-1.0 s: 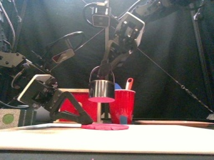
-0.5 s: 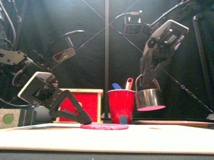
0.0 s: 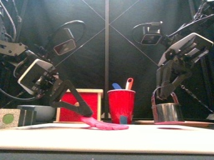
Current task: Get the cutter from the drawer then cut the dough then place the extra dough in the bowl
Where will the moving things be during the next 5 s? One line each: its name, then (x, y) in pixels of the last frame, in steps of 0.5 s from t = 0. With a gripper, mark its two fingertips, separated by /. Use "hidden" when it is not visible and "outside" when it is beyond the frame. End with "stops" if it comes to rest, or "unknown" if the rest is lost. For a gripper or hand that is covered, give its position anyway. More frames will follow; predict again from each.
metal round cutter with handle: (167, 108) (170, 113) stops
pink dough ring: (104, 125) (104, 127) (104, 127) (104, 127) (104, 127) (104, 127) (102, 127) (102, 127) (105, 111) (109, 95) (96, 78)
robot's left gripper: (87, 103)/(87, 103) (90, 92)/(91, 90) (96, 89)/(100, 82) (94, 98)/(97, 88) (99, 106)/(98, 98) (97, 115)/(94, 112) (96, 118)/(94, 118) (95, 118)/(92, 119) (95, 118)/(92, 119) (107, 77)/(105, 74) (100, 52)/(99, 49)
robot's right gripper: (162, 89)/(159, 91) (167, 86)/(156, 93) (156, 56)/(146, 66) (159, 59)/(150, 69) (159, 63)/(150, 73) (160, 66)/(151, 75) stops

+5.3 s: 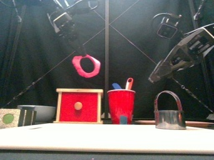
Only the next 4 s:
pink dough ring: (86, 66) (57, 66) (43, 92) (40, 101) (41, 103) (37, 107) (39, 108) hidden hidden
robot's left gripper: (84, 51)/(83, 49) (55, 55)/(54, 54) (43, 77)/(43, 75) (40, 86)/(41, 85) (38, 92)/(43, 86) (28, 99)/(38, 92) (31, 98)/(42, 88) (35, 95)/(44, 85) (52, 73)/(52, 65)
robot's right gripper: (160, 68)/(151, 77) (159, 70)/(151, 78) (159, 70)/(151, 79) (159, 71)/(151, 80) (160, 72)/(152, 81) (161, 75)/(153, 83) (161, 75)/(153, 84) (160, 76)/(153, 84) (151, 62)/(144, 72)

